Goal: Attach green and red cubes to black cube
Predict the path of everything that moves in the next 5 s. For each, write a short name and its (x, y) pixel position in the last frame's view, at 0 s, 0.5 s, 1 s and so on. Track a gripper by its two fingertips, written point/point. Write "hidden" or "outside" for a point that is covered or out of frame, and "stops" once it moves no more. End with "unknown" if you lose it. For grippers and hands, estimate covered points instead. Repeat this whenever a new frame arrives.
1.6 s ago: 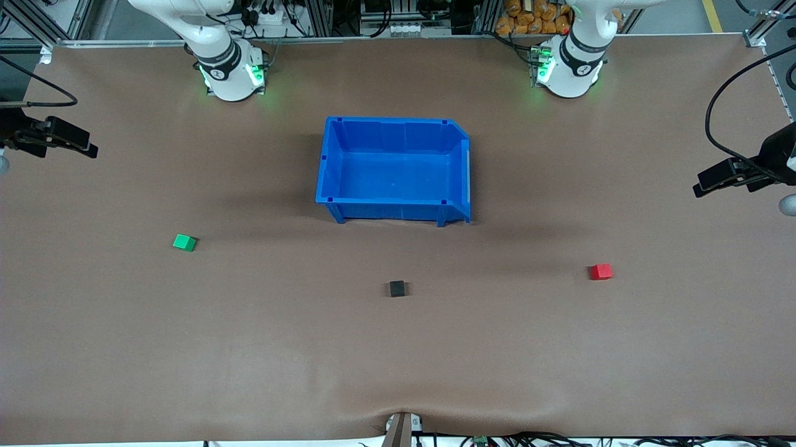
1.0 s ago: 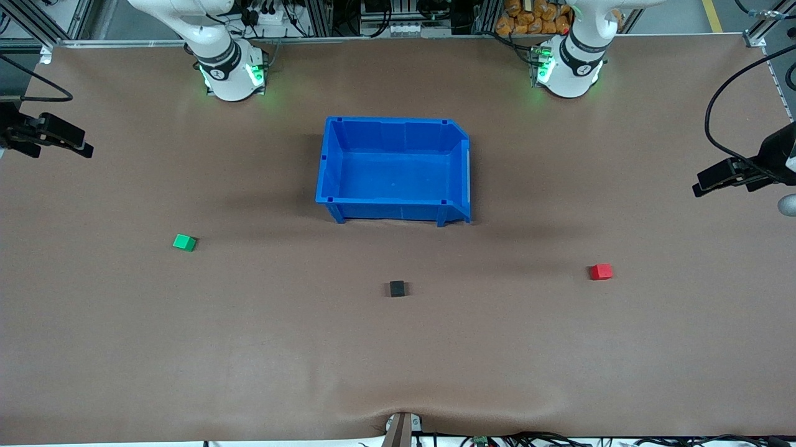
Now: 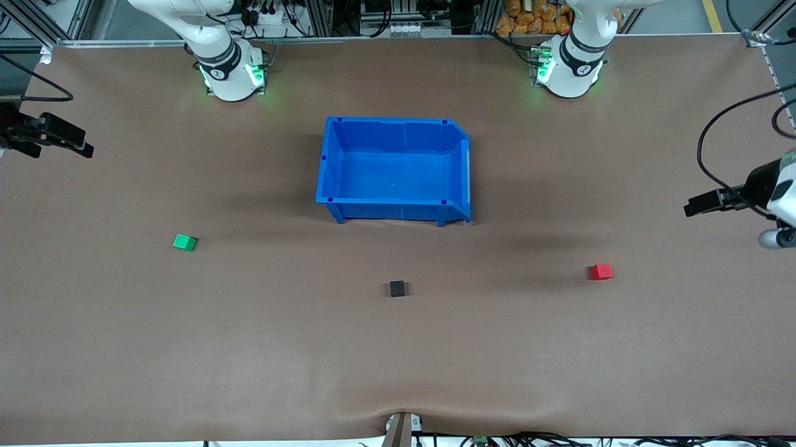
red cube: (601, 272) (601, 272) (601, 272) (601, 272) (601, 272) (601, 272) (601, 272) (601, 272) (601, 272) (598, 272) (564, 277)
robot's left gripper: (690, 214)/(735, 208) (663, 238)/(704, 232) (627, 260)/(664, 256) (605, 277)/(641, 275) (584, 286)/(618, 284) (584, 286)/(617, 284) (587, 284)/(613, 285) (592, 283)/(613, 284) (589, 281)/(617, 281) (593, 277)/(607, 277) (571, 280)/(583, 278)
robot's right gripper: (42, 153)/(91, 153) (47, 158)/(95, 158) (51, 162)/(98, 162) (60, 170)/(106, 170) (64, 174)/(110, 174) (70, 178)/(115, 178) (70, 185)/(114, 186) (104, 209)/(142, 212) (125, 243)/(156, 248) (141, 242)/(171, 248) (147, 241)/(176, 246)

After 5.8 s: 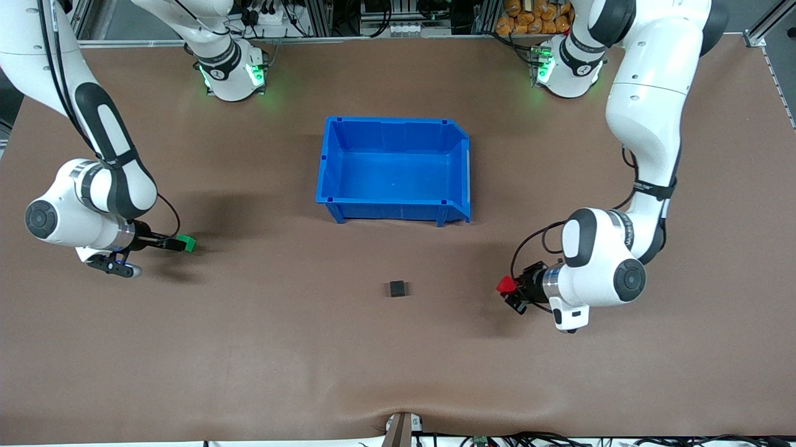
green cube: (185, 243) (185, 243) (184, 245) (182, 253) (195, 271) (235, 292) hidden hidden hidden hidden hidden
red cube: (507, 286) (467, 303) (444, 301) (430, 297) (420, 293) (416, 291) (412, 288) stops
robot's left gripper: (505, 295)/(512, 284) (469, 311)/(470, 297) (446, 309)/(445, 295) (431, 306)/(430, 292) (419, 299)/(419, 286) (419, 299)/(418, 285) (414, 296)/(414, 282) (413, 294)/(412, 281) (413, 294)/(412, 281) (414, 300)/(413, 276) (433, 312)/(433, 279)
robot's right gripper: (155, 238)/(183, 245) (164, 235)/(191, 244) (173, 234)/(192, 240) (184, 239)/(196, 242) (174, 269)/(188, 266) (228, 293)/(239, 282) (287, 311)/(292, 297) (336, 316)/(339, 302) (340, 297)/(342, 283) (342, 287)/(346, 274) (357, 286)/(361, 272)

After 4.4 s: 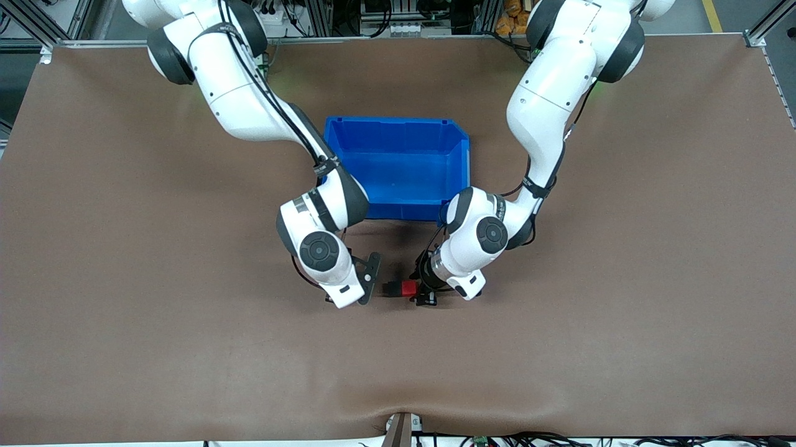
robot's left gripper: (413, 298)/(413, 278) (427, 311)/(426, 278) (452, 317)/(455, 283) (490, 324)/(501, 290) (551, 335)/(569, 302) (632, 338)/(662, 314) (684, 301)/(729, 290) (726, 197)/(784, 193) (705, 196)/(759, 194) (687, 182)/(737, 180) (692, 168)/(744, 166)
robot's right gripper: (341, 287)/(345, 273) (357, 285)/(361, 271) (358, 289)/(362, 276) (366, 293)/(370, 280) (369, 294)/(373, 281) (370, 295)/(374, 282) (369, 301)/(377, 276) (349, 302)/(363, 271) (268, 315)/(297, 284) (175, 323)/(215, 297) (76, 287)/(121, 270)

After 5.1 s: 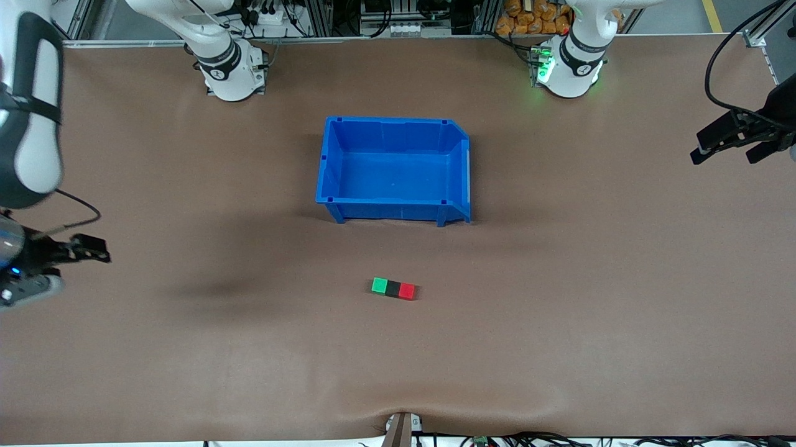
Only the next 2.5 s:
robot's left gripper: (696, 163)/(749, 161) (708, 158)/(765, 159) (725, 156)/(783, 157) (724, 157)/(781, 158) (723, 158)/(779, 158) (717, 152)/(773, 153)
robot's right gripper: (62, 275)/(108, 259) (37, 232)/(83, 222) (43, 195)/(87, 192) (57, 170)/(100, 172) (43, 162)/(88, 164) (34, 164)/(81, 165)

